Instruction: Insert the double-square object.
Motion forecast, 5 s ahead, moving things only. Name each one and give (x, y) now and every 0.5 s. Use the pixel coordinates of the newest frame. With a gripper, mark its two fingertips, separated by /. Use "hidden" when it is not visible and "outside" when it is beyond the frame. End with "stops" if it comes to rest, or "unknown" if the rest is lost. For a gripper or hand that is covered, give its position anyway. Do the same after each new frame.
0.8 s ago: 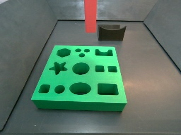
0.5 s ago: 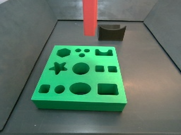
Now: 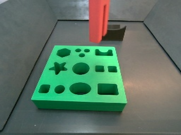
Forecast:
red two-pronged double-square peg: (99, 5) (109, 11) (117, 19) (113, 28) (111, 35) (111, 38) (112, 41) (112, 45) (111, 45) (106, 49) (102, 54)
green board with shaped holes: (81, 75) (81, 75) (81, 75) (81, 75) (81, 75) (81, 75) (81, 75) (81, 75) (81, 75) (77, 75) (74, 74)
gripper: outside outside (127, 9)/(114, 6) (120, 22)/(113, 16) (115, 30)/(113, 25) (120, 38)/(119, 32) (118, 40)/(117, 34) (115, 41)/(115, 34) (114, 41)/(113, 34) (107, 46)/(106, 39) (103, 52)/(102, 44)

